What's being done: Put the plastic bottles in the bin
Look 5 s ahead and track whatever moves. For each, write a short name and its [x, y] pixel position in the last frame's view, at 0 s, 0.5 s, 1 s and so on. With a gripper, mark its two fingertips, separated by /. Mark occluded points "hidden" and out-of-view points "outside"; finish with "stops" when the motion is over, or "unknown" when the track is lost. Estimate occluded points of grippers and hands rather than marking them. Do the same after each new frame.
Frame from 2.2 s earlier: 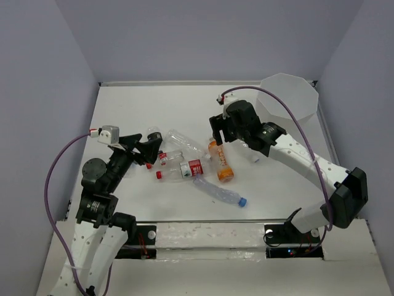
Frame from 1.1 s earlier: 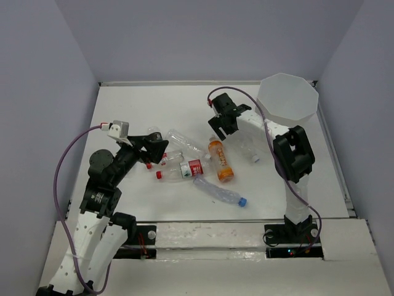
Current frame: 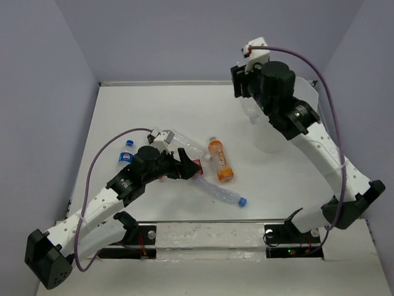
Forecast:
small clear bottle: [249, 101] [302, 62] hidden hidden hidden hidden hidden hidden hidden hidden hidden
orange drink bottle: [220, 160] [220, 160] [220, 160] [220, 160] [221, 159] [224, 154] [264, 75] [295, 73] hidden hidden hidden
clear bottle with blue cap: [219, 192] [219, 192] [219, 192] [220, 192] [223, 195] [223, 195] [224, 183] [233, 156] [244, 114] [255, 89] [267, 93]
robot's left gripper: [185, 165]/[200, 167] [190, 179]/[209, 179] [194, 179]/[213, 178] [194, 182]/[211, 180] [199, 183]/[208, 183] [197, 181]/[206, 181] [196, 170]/[205, 170] [201, 141]/[211, 141] [209, 100]/[221, 99] [224, 61]/[237, 61] [249, 70]/[262, 73]
robot's right gripper: [235, 76]/[251, 69] [297, 40]/[315, 42] [283, 61]/[307, 64] [213, 136]/[230, 128] [210, 159]/[225, 153] [217, 152]/[225, 149] [263, 62]/[275, 61] [287, 70]/[305, 75] [293, 75]/[311, 79] [291, 116]/[291, 116] [289, 126]/[289, 126]

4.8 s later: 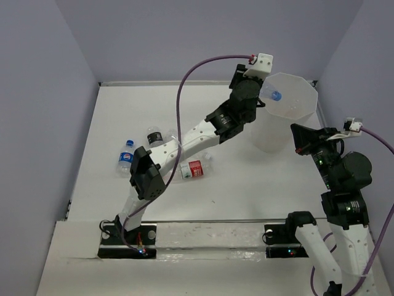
clear bottle with blue cap: [261, 89] [276, 99] [276, 99] [276, 99] [276, 99] [276, 99] [276, 99] [276, 99] [276, 99] [276, 99] hidden
large clear bottle with white cap: [187, 145] [187, 145] [187, 145] [187, 145] [187, 145] [187, 145] [188, 144] [192, 144] [196, 143] [215, 129] [246, 97]
robot's left gripper: [239, 69]/[250, 72] [251, 59]/[277, 66] [206, 68]/[233, 72] [160, 148]/[179, 143] [160, 167]/[175, 159] [163, 182]/[176, 171] [166, 186]/[177, 172] [167, 182]/[177, 167] [167, 178]/[176, 163] [169, 177]/[178, 162] [170, 175]/[179, 164]
robot's right gripper: [291, 123]/[291, 123] [287, 125]/[287, 125] [265, 126]/[266, 126] [213, 145]/[222, 137] [186, 134]/[197, 122] [175, 146]/[184, 132] [174, 146]/[182, 135] [179, 144]/[184, 137] [181, 138]/[187, 131] [189, 129]/[196, 122] [220, 95]/[231, 88]

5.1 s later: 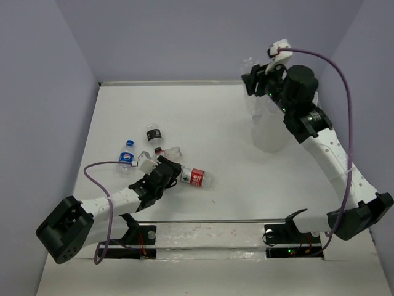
large clear bottle with white cap: [252, 91] [301, 70] [281, 83] [280, 97] [280, 100] [280, 100] hidden hidden hidden hidden hidden
large bottle with red cap and red label: [187, 175] [190, 176] [196, 171] [207, 141] [237, 99] [276, 72] [286, 89] [273, 95] stops
robot's left gripper: [170, 174]/[179, 164] [173, 171]/[184, 164] [177, 160]/[188, 155] [185, 133]/[197, 129] [211, 76]/[226, 73] [261, 52]/[278, 51] [274, 69]/[298, 74] [258, 47]/[288, 54] [150, 116]/[173, 110] [137, 143]/[156, 132] [143, 136]/[160, 126]
robot's right gripper: [243, 74]/[255, 69] [305, 47]/[319, 49] [277, 67]/[289, 66] [269, 71]/[290, 70] [299, 104]/[299, 104] [300, 132]/[300, 132] [301, 135]/[301, 135] [287, 131]/[287, 131] [223, 140]/[224, 139] [188, 151]/[201, 144] [191, 155]/[205, 150]

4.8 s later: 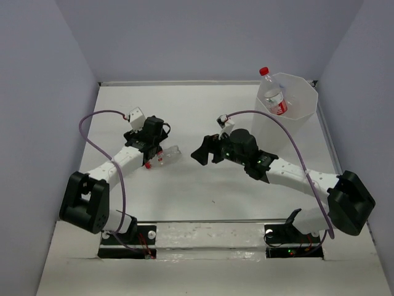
small cola bottle with red cap: [164, 157] [164, 157] [163, 156] [162, 155] [172, 154] [222, 118] [302, 68] [308, 81] [297, 98] [296, 110] [295, 112]
small bottle with black label: [154, 136] [154, 136] [156, 135] [159, 133] [160, 132] [168, 126] [192, 116] [223, 104] [257, 90] [278, 84] [293, 85]
robot's left gripper: [141, 143]/[158, 132] [146, 133]/[162, 123] [150, 134]/[164, 126] [152, 133]/[162, 127] [152, 133]/[161, 127] [154, 120]/[164, 114] [187, 109]/[198, 106] [216, 85]/[228, 85] [255, 76]/[268, 78] [276, 70]/[290, 72] [290, 68]/[304, 71]
robot's right gripper: [191, 154]/[205, 149] [186, 155]/[199, 151] [175, 161]/[189, 163] [167, 151]/[180, 158] [170, 148]/[178, 153] [207, 121]/[217, 123] [321, 50]/[340, 58] [303, 70]/[321, 72] [290, 73]/[314, 75] [318, 87]/[320, 88] [304, 101]/[305, 101]

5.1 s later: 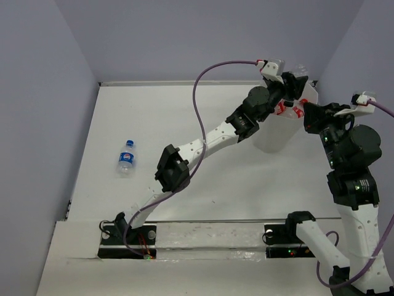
small bottle with black label: [295, 85] [291, 94] [291, 94] [291, 94] [291, 94] [291, 94] [291, 94] [291, 94] hidden [291, 93] [290, 92]
small Pepsi bottle with blue label: [126, 158] [126, 158] [126, 158] [126, 158] [126, 158] [128, 158] [132, 156] [200, 105] [269, 80] [295, 87] [297, 93]
robot's left gripper: [291, 72]/[305, 75] [281, 79]/[303, 86] [230, 47]/[259, 53] [134, 114]/[158, 110] [101, 140]/[122, 132] [105, 145]/[127, 138] [105, 147]/[126, 140] [115, 145]/[137, 140] [129, 139]/[152, 137] [131, 137]/[154, 135] [132, 137]/[155, 136]
robot's right gripper: [304, 101]/[305, 102] [297, 105]/[299, 105] [284, 109]/[286, 109] [205, 133]/[212, 130] [144, 155]/[161, 150] [121, 155]/[138, 152] [123, 159]/[133, 158] [165, 139]/[175, 136] [283, 63]/[299, 66] [291, 89]/[306, 94] [292, 94]/[306, 100]

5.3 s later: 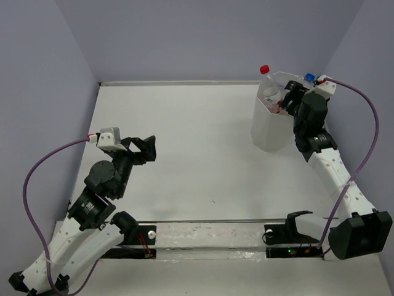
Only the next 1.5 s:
small Pepsi bottle with blue label: [297, 94] [295, 101] [297, 104] [297, 104]
robot's left gripper: [132, 137]/[154, 136] [131, 137]/[154, 135] [130, 137]/[153, 135] [128, 128]/[150, 128]
robot's right gripper: [287, 93]/[303, 100] [290, 86]/[310, 94] [295, 93]/[300, 95] [295, 101]/[316, 99]

